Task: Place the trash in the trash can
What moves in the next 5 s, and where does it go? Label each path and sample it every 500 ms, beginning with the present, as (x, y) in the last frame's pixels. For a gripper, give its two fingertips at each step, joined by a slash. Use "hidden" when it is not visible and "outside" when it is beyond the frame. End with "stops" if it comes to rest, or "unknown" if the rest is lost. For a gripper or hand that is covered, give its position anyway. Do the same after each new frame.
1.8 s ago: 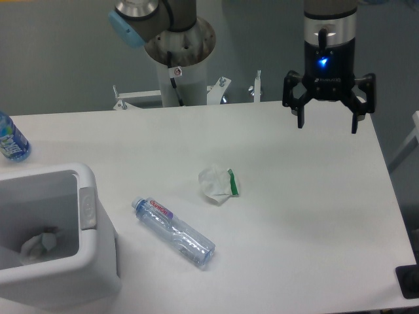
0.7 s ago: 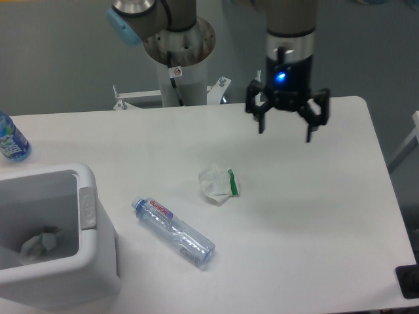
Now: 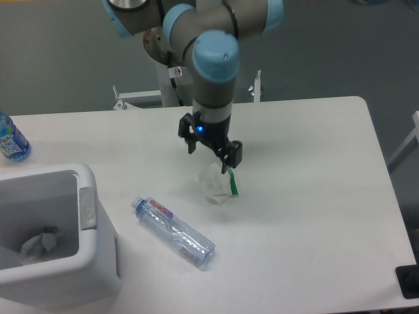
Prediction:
crumpled white and green wrapper: (219, 184) (219, 184) (219, 184) (225, 186) (230, 190) (235, 197) (221, 205) (160, 200) (92, 197) (42, 201) (53, 226)
gripper: (223, 169)/(193, 151) (214, 182)/(189, 161) (214, 187)/(190, 167) (209, 189)/(204, 185) (216, 190)/(216, 190) (222, 194)/(222, 194) (219, 195)/(219, 195) (155, 185)/(155, 185) (74, 184)/(74, 184) (30, 188)/(13, 182) (62, 192)/(3, 171)

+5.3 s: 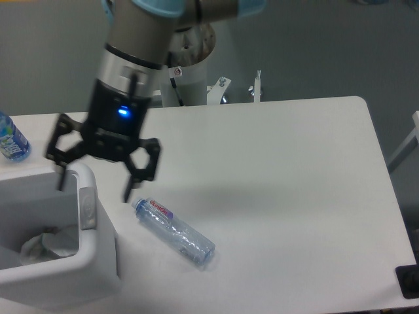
clear plastic bottle with red label: (174, 232) (174, 232) (174, 232) (174, 232) (174, 232) (174, 232) (174, 228) (175, 224) (191, 225) (199, 225) (194, 219)
gripper: (124, 198)/(66, 186) (218, 216)/(176, 234) (231, 240)/(197, 261) (226, 235)/(196, 255) (224, 237)/(195, 258) (219, 242)/(190, 263) (212, 246)/(192, 260) (211, 247)/(193, 259) (220, 246)/(200, 258) (278, 245)/(255, 261) (277, 236)/(245, 246)

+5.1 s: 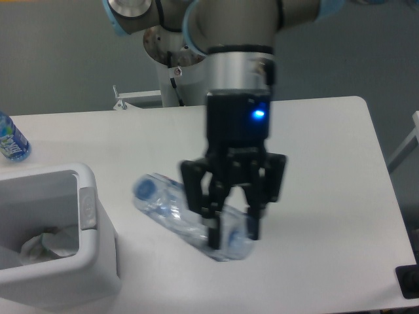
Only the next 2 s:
clear plastic bottle with red label: (193, 218) (105, 227) (34, 245) (47, 248) (43, 253)
gripper: (257, 235)/(223, 243) (127, 246)/(84, 247) (53, 274)/(10, 269) (81, 257)/(10, 246) (246, 215)/(177, 220)

